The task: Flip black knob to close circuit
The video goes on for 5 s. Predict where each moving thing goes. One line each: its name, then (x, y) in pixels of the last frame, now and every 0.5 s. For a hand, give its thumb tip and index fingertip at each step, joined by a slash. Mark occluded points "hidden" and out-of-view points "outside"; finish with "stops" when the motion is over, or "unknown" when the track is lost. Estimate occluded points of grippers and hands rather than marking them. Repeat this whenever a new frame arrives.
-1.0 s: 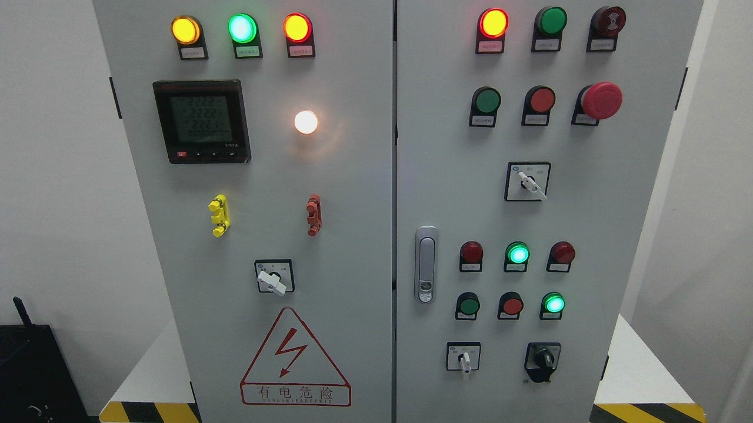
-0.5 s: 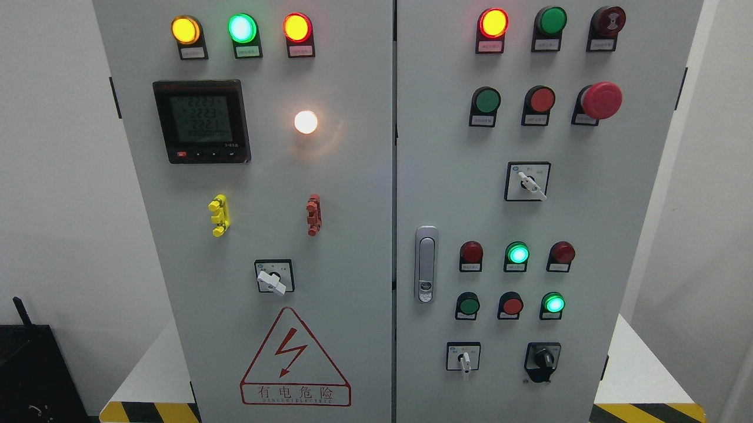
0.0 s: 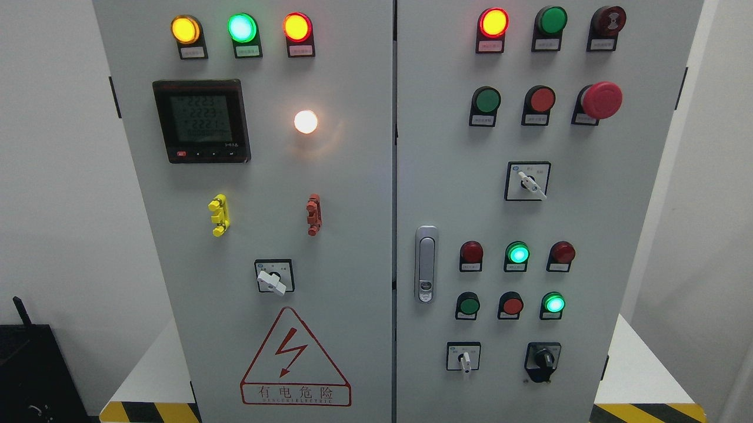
right robot hand: outside outside outside outside outside outside (527, 422)/(573, 416) (521, 413)/(568, 401) (524, 402)/(570, 390) (530, 392)/(576, 382) (533, 385)/(579, 376)

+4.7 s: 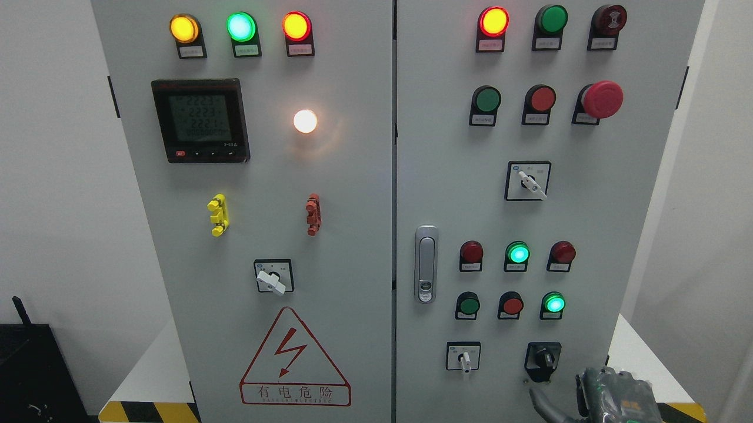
right robot hand: (533, 388)/(579, 378) (534, 384)/(580, 375) (535, 380)/(581, 371) (536, 376)/(582, 368) (537, 374)/(584, 367) (538, 373)/(586, 366) (542, 373)/(590, 366) (545, 373)/(593, 366) (547, 374)/(594, 367) (539, 377)/(585, 371) (534, 385)/(578, 379)

